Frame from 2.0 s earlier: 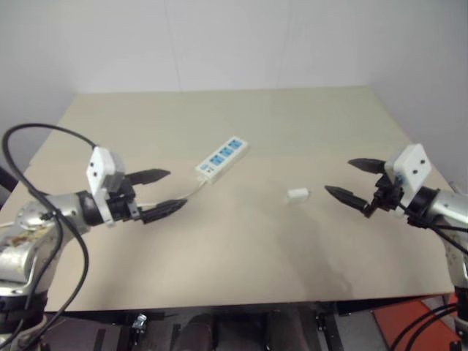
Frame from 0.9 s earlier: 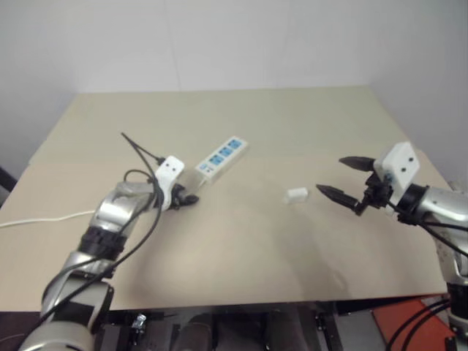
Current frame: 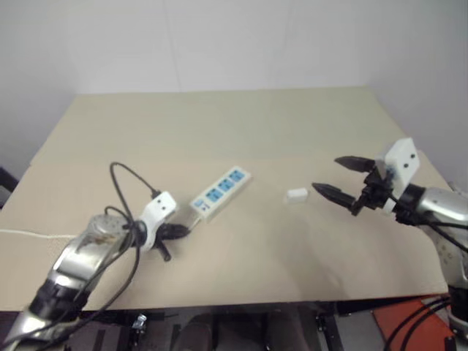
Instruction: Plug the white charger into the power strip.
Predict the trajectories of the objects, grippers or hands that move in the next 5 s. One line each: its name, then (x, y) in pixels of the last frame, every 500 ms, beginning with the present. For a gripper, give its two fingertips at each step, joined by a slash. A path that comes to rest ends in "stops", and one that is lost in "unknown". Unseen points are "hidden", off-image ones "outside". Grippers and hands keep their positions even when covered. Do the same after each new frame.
white power strip with blue sockets: (221, 193) (224, 194) (225, 194) (229, 203) (236, 227) (245, 246) (245, 244) (244, 244) (243, 244) (242, 242) (240, 239)
white charger: (298, 195) (298, 195) (298, 195) (298, 195) (298, 195) (298, 195) (298, 195) hidden hidden hidden (262, 195)
left gripper: (187, 229)/(190, 232) (193, 175)/(215, 200) (202, 191)/(222, 211) (209, 199)/(226, 220) (216, 216)/(225, 243) (224, 230)/(227, 260) (224, 230)/(227, 260) (223, 230)/(227, 260) (222, 230)/(226, 260) (221, 229)/(225, 259) (219, 227)/(224, 256)
right gripper: (334, 160)/(312, 184) (333, 161)/(310, 184) (335, 156)/(311, 179) (330, 156)/(307, 180) (313, 163)/(296, 188) (295, 177)/(286, 203) (292, 185)/(287, 209) (291, 190)/(289, 209) (287, 193)/(287, 207) (277, 190)/(276, 202) (254, 184)/(250, 194)

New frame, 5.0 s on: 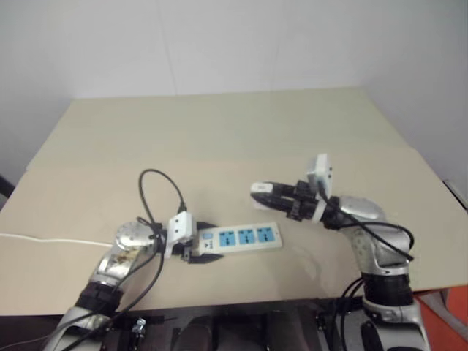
white charger: (262, 195) (238, 217) (230, 216) (223, 220) (223, 221) (220, 224) (225, 227) (229, 229) stops
left gripper: (219, 227)/(224, 256) (220, 226)/(224, 256) (220, 226)/(224, 256) (219, 226)/(223, 256) (218, 226)/(223, 256) (217, 226)/(223, 256) (218, 226)/(223, 257) (219, 227)/(224, 257) (216, 227)/(222, 257) (216, 227)/(222, 257) (203, 211)/(205, 245)
right gripper: (254, 184)/(250, 194) (231, 206)/(227, 219) (223, 205)/(219, 216) (216, 209)/(213, 222) (216, 211)/(213, 222) (214, 214)/(209, 226) (218, 216)/(214, 229) (223, 218)/(219, 231) (220, 219)/(216, 233) (224, 218)/(221, 243) (269, 208)/(266, 233)

